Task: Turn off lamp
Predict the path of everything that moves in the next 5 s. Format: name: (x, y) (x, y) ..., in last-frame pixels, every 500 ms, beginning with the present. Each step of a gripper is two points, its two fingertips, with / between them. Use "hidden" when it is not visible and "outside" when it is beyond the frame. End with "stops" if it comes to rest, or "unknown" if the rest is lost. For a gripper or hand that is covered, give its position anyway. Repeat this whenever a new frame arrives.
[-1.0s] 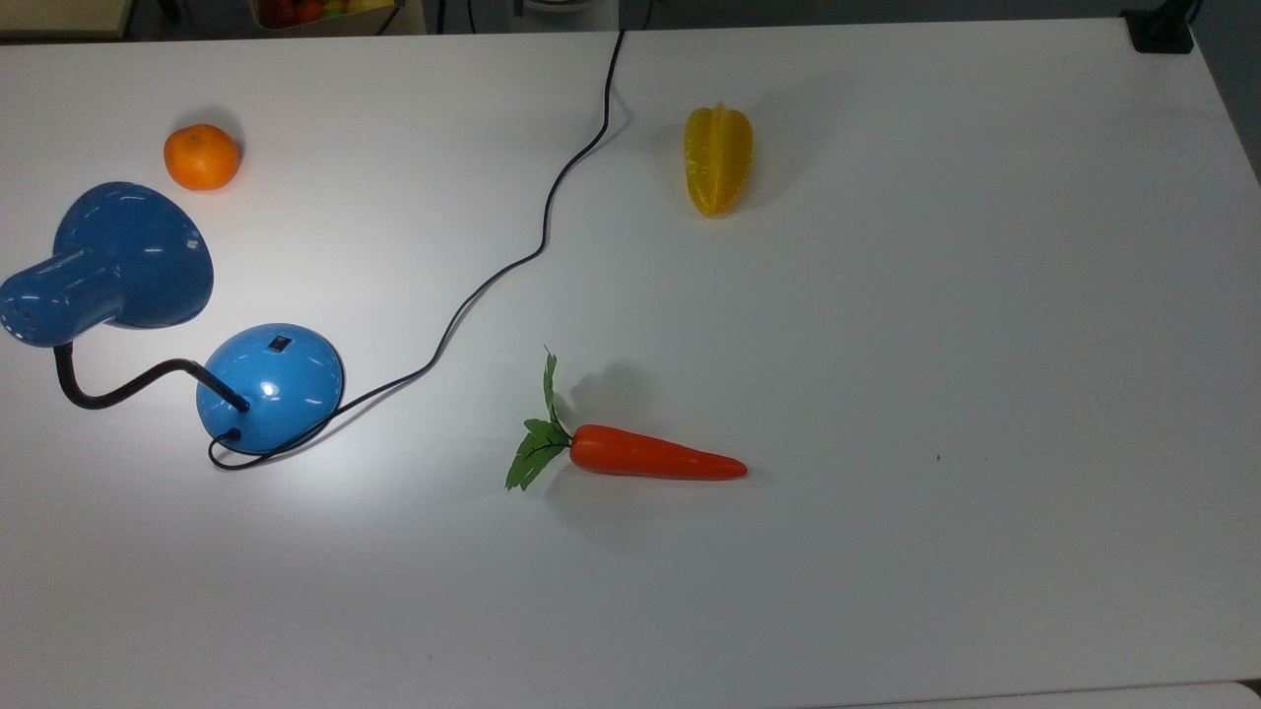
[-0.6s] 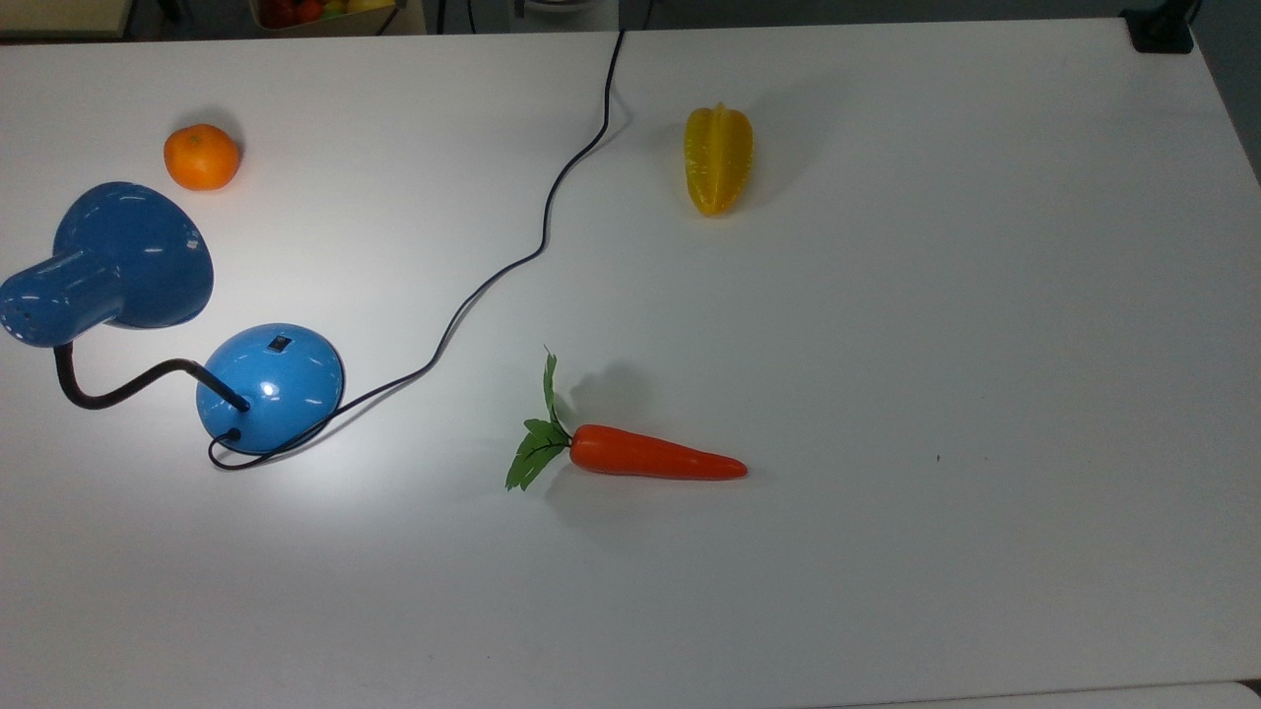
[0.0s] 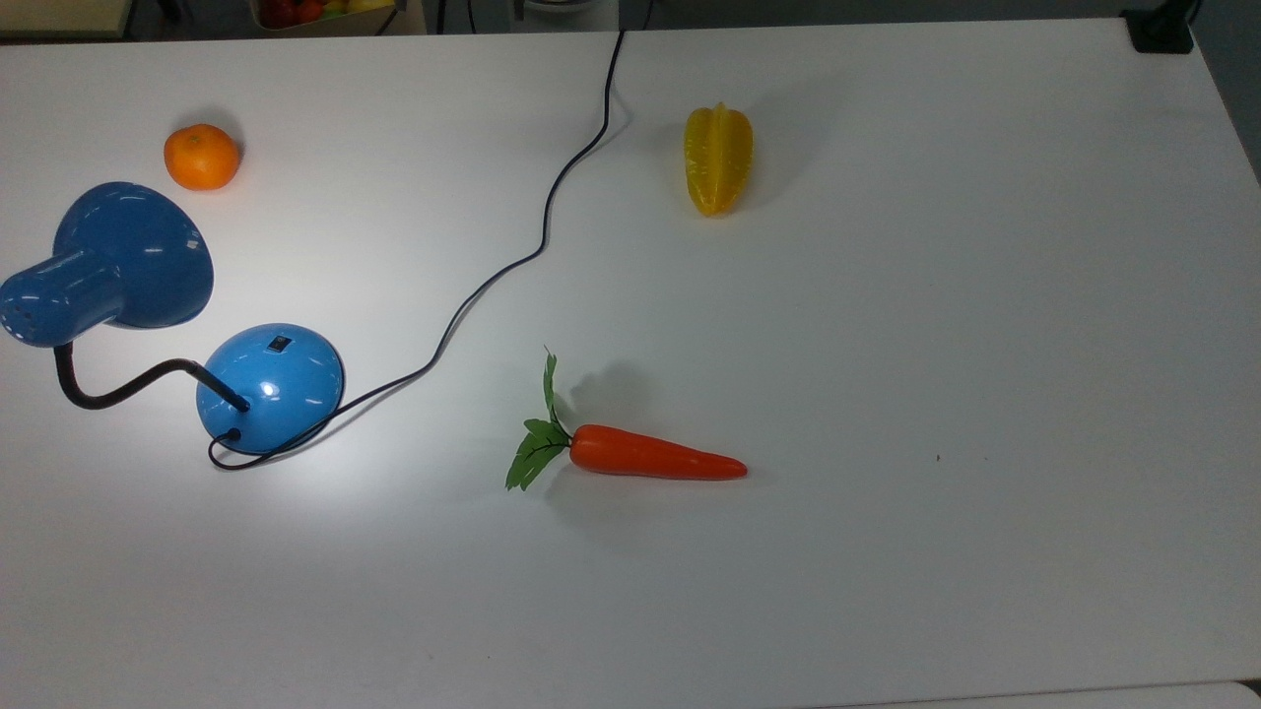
gripper: (406, 3)/(514, 12) (407, 4)/(514, 13) (450, 20)/(474, 22) (462, 33)/(463, 33) (417, 133)/(418, 133) (376, 243)/(376, 243) (319, 294)/(320, 295) (286, 328)/(287, 328) (282, 336)/(283, 336) (283, 336)/(284, 337) (293, 328)/(294, 328)

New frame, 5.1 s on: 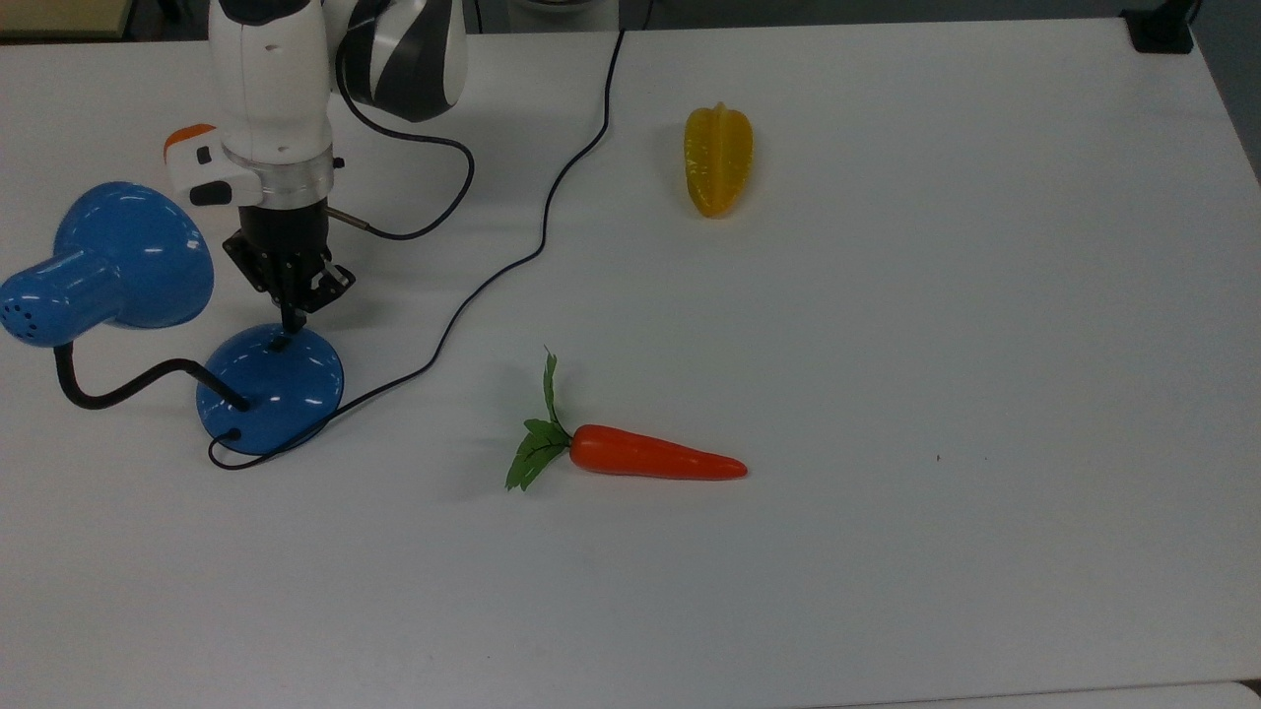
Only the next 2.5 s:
gripper: (294, 327)/(295, 327) (328, 288)/(328, 288) (433, 187)/(434, 187) (498, 71)/(499, 71) (464, 39)/(493, 40) (389, 10)/(498, 17)

